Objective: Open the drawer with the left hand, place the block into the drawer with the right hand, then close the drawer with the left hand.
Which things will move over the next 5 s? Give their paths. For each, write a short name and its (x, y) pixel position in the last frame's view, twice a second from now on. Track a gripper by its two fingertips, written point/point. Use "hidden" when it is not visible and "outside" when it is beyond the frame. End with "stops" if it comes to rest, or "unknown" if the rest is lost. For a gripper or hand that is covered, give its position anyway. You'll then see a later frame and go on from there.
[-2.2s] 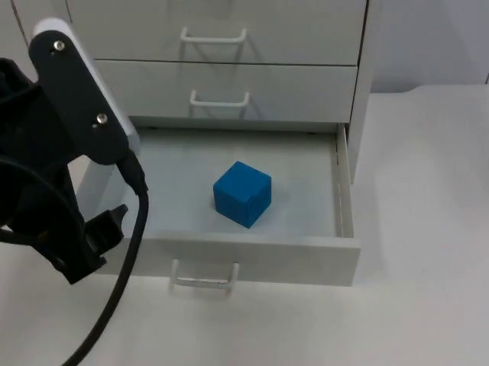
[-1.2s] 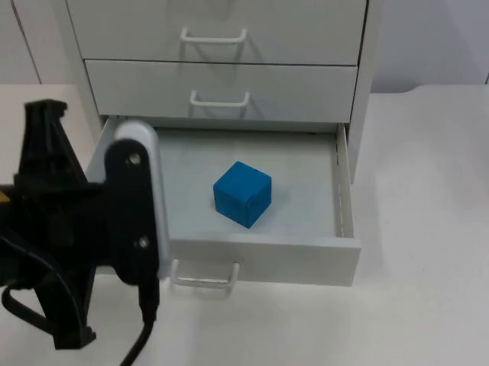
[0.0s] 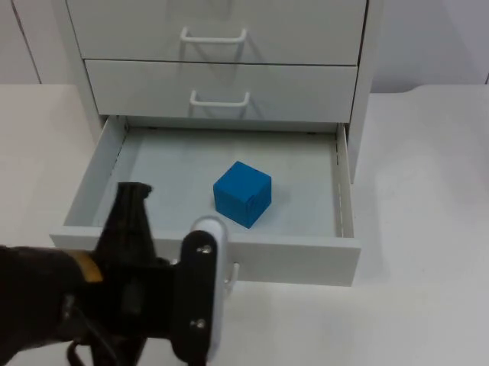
white drawer with handle: (214, 202) (214, 202) (215, 191) (216, 180) (218, 171) (220, 161) (221, 152) (223, 145) stops
blue block: (242, 194) (242, 194) (243, 179) (244, 164) hidden hidden hidden hidden hidden hidden hidden
robot's left gripper: (179, 296)/(179, 296) (199, 310)/(199, 310) (211, 303)/(211, 304) (216, 251)/(216, 251) (203, 221)/(203, 221) (218, 198)/(218, 199) (235, 181)/(235, 181) (227, 171)/(227, 171) (190, 185)/(190, 185) (180, 125)/(180, 125) (175, 61)/(175, 61)

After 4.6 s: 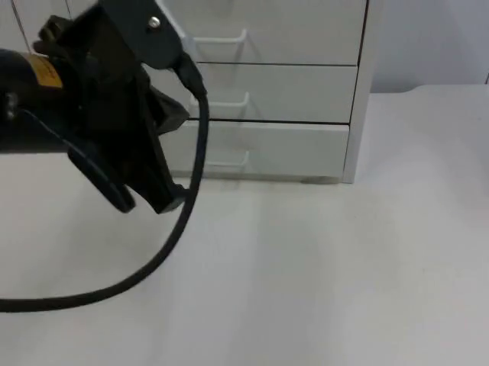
robot's left gripper: (175, 125)/(175, 125) (167, 40)/(168, 40) outside outside outside outside outside outside outside outside outside

